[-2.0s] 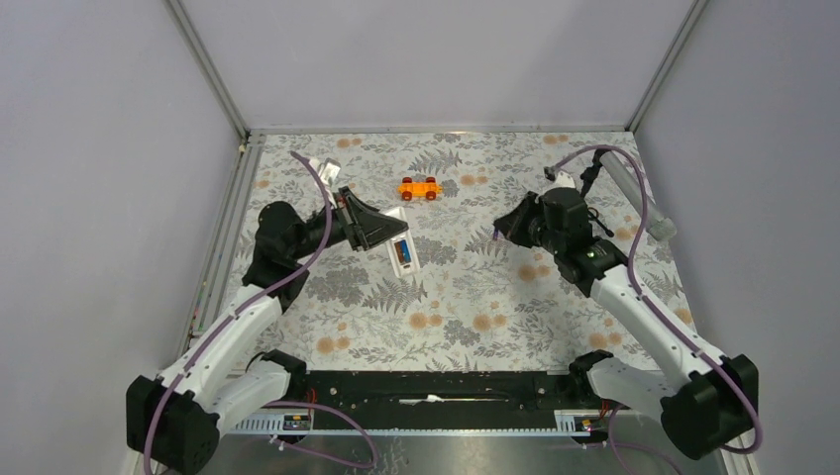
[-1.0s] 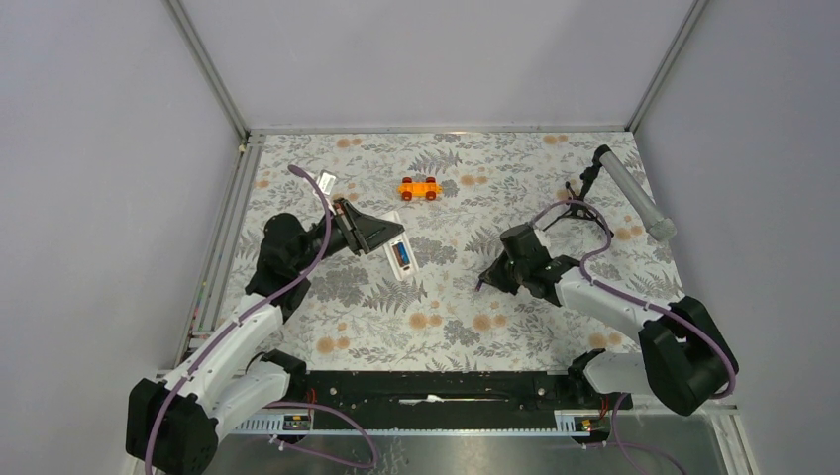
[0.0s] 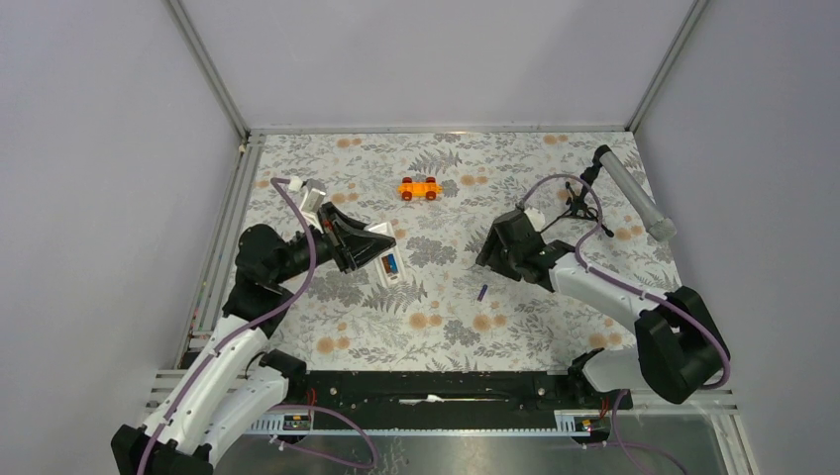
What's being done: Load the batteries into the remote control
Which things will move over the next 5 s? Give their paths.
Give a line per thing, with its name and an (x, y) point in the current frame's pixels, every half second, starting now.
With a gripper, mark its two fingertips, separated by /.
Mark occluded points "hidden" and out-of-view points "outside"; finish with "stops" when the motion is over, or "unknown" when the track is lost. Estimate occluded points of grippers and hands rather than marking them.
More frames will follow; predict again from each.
white remote control: (387, 255) (368, 242) (358, 239) (356, 238) (355, 237) (352, 236) (352, 236) (352, 236) (352, 236) (370, 234) (419, 245)
robot's left gripper: (392, 233)/(394, 237) (368, 218)/(373, 221) (356, 216)/(361, 217) (353, 214)/(358, 215) (351, 213)/(357, 214) (349, 213)/(354, 214) (348, 212)/(353, 213) (347, 212)/(353, 213) (345, 212)/(351, 213) (366, 211)/(371, 210) (422, 225)/(425, 223)
robot's right gripper: (478, 259)/(498, 267) (478, 277)/(490, 258) (486, 300)/(490, 278) (482, 303)/(484, 281) (480, 295)/(480, 285) (475, 291)/(476, 280) (482, 295)/(483, 284) (484, 290)/(484, 287) (473, 253)/(474, 250) (471, 216)/(473, 214) (467, 239)/(470, 238)

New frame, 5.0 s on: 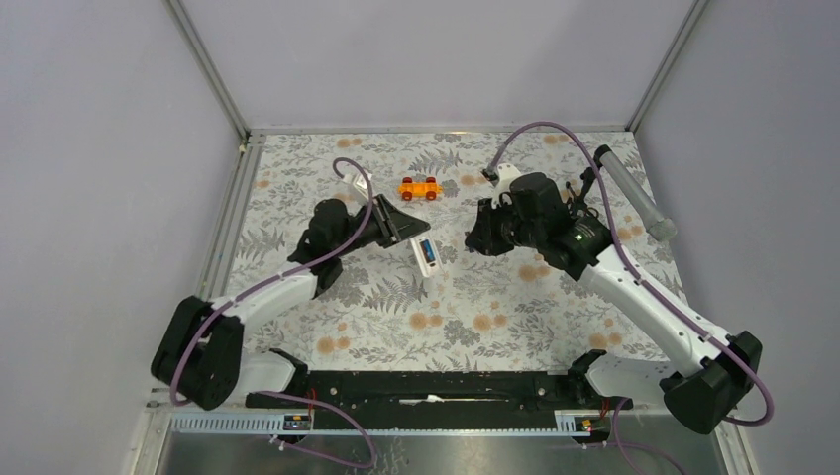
white remote control: (424, 247) (450, 254) (456, 258) (457, 258) (457, 258) (458, 258) (454, 246) (449, 233) (447, 232) stops
small blue-purple battery: hidden (463, 260) (464, 266) (465, 269) (465, 269) (465, 268) (458, 247) (454, 232) (452, 230) (450, 230) (445, 232)
robot's left gripper: (425, 225)/(428, 224) (454, 232)/(456, 230) (462, 235)/(463, 233) (462, 235)/(464, 233) (463, 235)/(464, 233) (462, 236)/(463, 234) (459, 225)/(458, 220) (456, 215)/(454, 209) (454, 212)/(451, 206) stops
robot's right gripper: (467, 241)/(469, 240) (461, 256)/(464, 255) (458, 260)/(461, 260) (459, 263)/(462, 263) (455, 263)/(463, 262) (455, 257)/(467, 255) (457, 245)/(481, 242) (449, 238)/(468, 239) (450, 236)/(460, 237) (448, 236)/(457, 238) (443, 240)/(451, 242)

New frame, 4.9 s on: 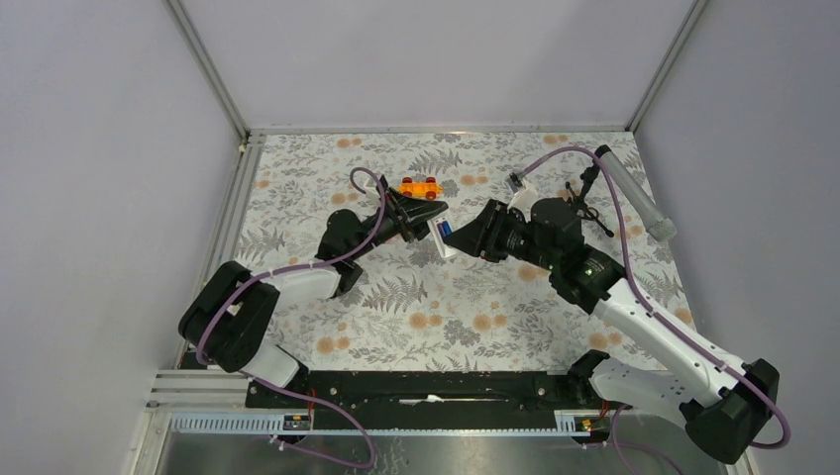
white remote control: (442, 232) (439, 233) (420, 229) (389, 227) (340, 230) (321, 235) (311, 239) stops
small blue-purple battery: (446, 231) (442, 233) (424, 234) (393, 235) (348, 237) (328, 241) (316, 243) stops
robot's left gripper: (450, 210)/(448, 204) (447, 209)/(447, 205) (446, 214)/(448, 211) (395, 202)/(399, 203) (340, 203)/(346, 202) (309, 207)/(316, 205) (298, 208)/(305, 206) stops
robot's right gripper: (444, 238)/(453, 240) (440, 243)/(448, 245) (433, 243)/(450, 247) (437, 237)/(457, 231) (414, 262)/(437, 259) (372, 242)/(387, 237) (372, 247)/(384, 246) (371, 242)/(378, 241) (367, 242)/(373, 241) (372, 240)/(372, 240) (396, 253)/(396, 253)

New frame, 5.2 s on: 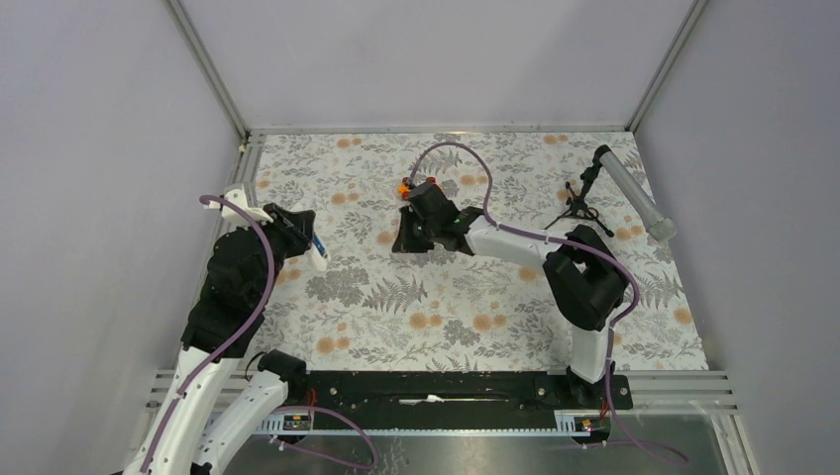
robot's right gripper: (394, 250)/(394, 250) (382, 275)/(382, 275) (392, 273)/(392, 273) (404, 267)/(404, 267) (421, 256)/(422, 259) (432, 249)/(443, 254) (428, 244)/(431, 243) (432, 268)/(435, 266) (437, 287)/(442, 284) (432, 289)/(450, 278) (426, 299)/(443, 286)

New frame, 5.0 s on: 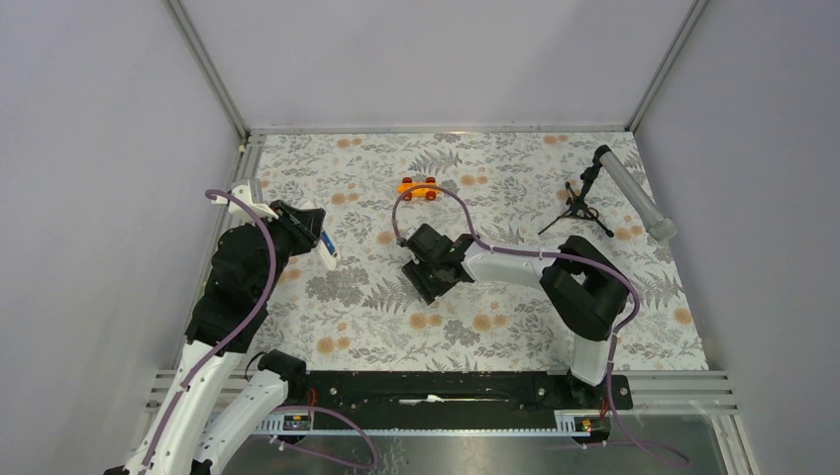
white remote control: (324, 243) (331, 243) (368, 245) (429, 250) (444, 254) stops
small blue-purple battery: (329, 244) (337, 245) (374, 248) (434, 254) (449, 257) hidden hidden hidden hidden hidden hidden
robot's left gripper: (314, 211)/(321, 209) (316, 212)/(322, 210) (364, 217)/(369, 215) (432, 226)/(435, 224) (448, 224)/(449, 222) stops
robot's right gripper: (426, 298)/(442, 286) (431, 294)/(438, 288) (447, 265)/(456, 261) (458, 264)/(467, 261) (453, 265)/(462, 262) (452, 262)/(461, 259) stops

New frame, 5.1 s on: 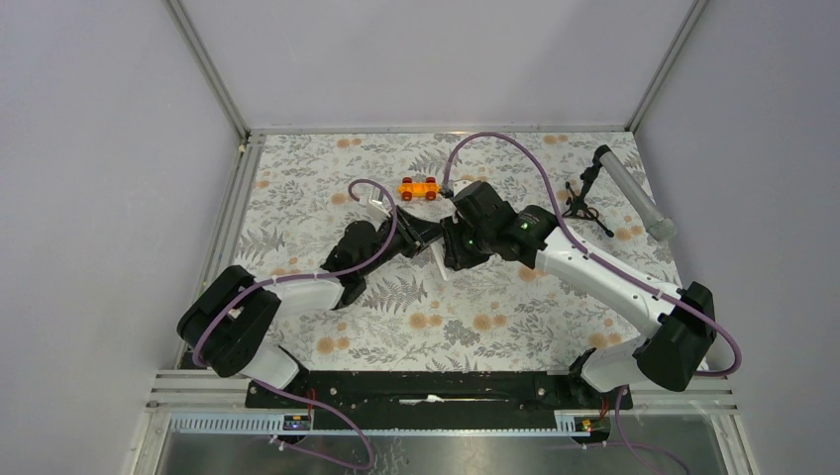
white remote control: (442, 253) (441, 253) (440, 252) (431, 249) (427, 252) (426, 254) (424, 254) (419, 255) (415, 256) hidden hidden
robot's left gripper: (447, 229)/(449, 227) (446, 230)/(448, 227) (444, 226)/(446, 223) (435, 219)/(436, 216) (436, 225)/(436, 223) (435, 227)/(435, 224) (431, 226)/(431, 223) (429, 230)/(431, 228) (422, 232)/(425, 229) (414, 235)/(424, 227) (371, 242)/(396, 224)
robot's right gripper: (447, 262)/(456, 259) (444, 262)/(457, 257) (432, 256)/(464, 246) (435, 255)/(466, 251) (427, 252)/(448, 254) (426, 255)/(435, 256) (421, 253)/(431, 254) (421, 256)/(442, 250) (404, 269)/(431, 259) (403, 263)/(421, 258) (452, 276)/(472, 274)

